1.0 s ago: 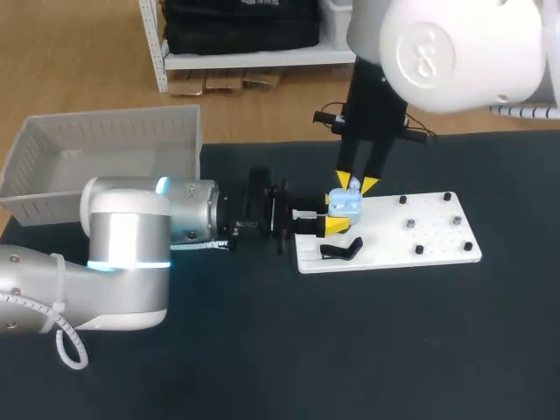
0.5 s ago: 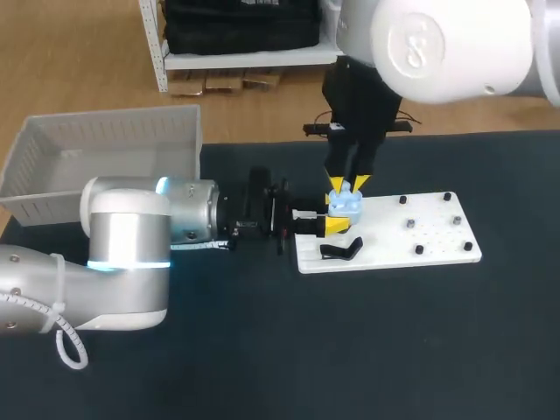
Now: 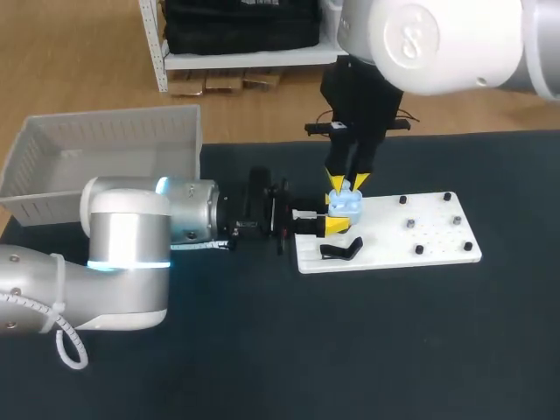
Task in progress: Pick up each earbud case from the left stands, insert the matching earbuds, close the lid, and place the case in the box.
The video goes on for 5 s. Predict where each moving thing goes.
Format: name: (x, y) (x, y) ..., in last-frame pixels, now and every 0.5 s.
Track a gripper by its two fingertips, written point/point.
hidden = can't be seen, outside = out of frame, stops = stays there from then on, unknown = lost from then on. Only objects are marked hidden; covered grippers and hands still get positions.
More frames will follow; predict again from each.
light blue earbud: (346, 186) (342, 186) (339, 188) (341, 194) (342, 197) (343, 199) (343, 201) (343, 203) (341, 206) stops
robot's right gripper: (341, 191)/(351, 190) (336, 192)/(344, 189) (334, 193)/(343, 189) (335, 199)/(343, 194) (337, 202)/(345, 197) (338, 203)/(346, 199) (338, 205)/(346, 201) (338, 207)/(346, 202) (331, 210)/(351, 199) (332, 202)/(358, 190) (358, 207)/(393, 195)

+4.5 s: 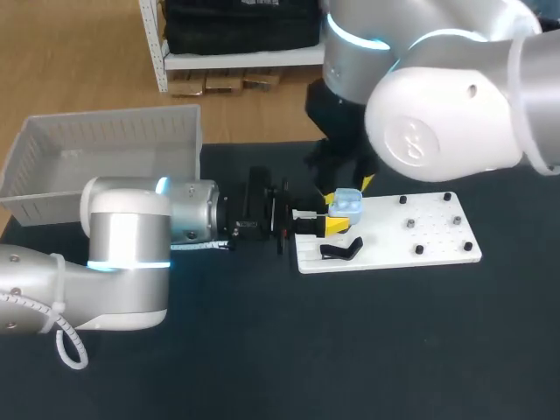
light blue earbud case: (345, 208) (345, 208) (345, 208) (345, 208) (345, 208) (345, 209) (345, 210) (345, 211) (332, 208) (257, 179) (176, 152)
robot's left gripper: (347, 209)/(347, 220) (347, 209)/(347, 220) (347, 209)/(347, 220) (347, 209)/(347, 220) (347, 209)/(347, 220) (347, 209)/(347, 220) (347, 209)/(347, 220) (347, 209)/(347, 220) (341, 206)/(341, 217) (262, 177)/(264, 186) (161, 152)/(166, 157)
robot's right gripper: (332, 202)/(358, 190) (358, 207)/(393, 195) (356, 210)/(391, 198) (350, 210)/(385, 197) (341, 182)/(392, 172) (353, 172)/(404, 166) (353, 188)/(403, 182) (357, 194)/(407, 191) (373, 169)/(426, 169) (384, 171)/(436, 171) (384, 171)/(436, 172)

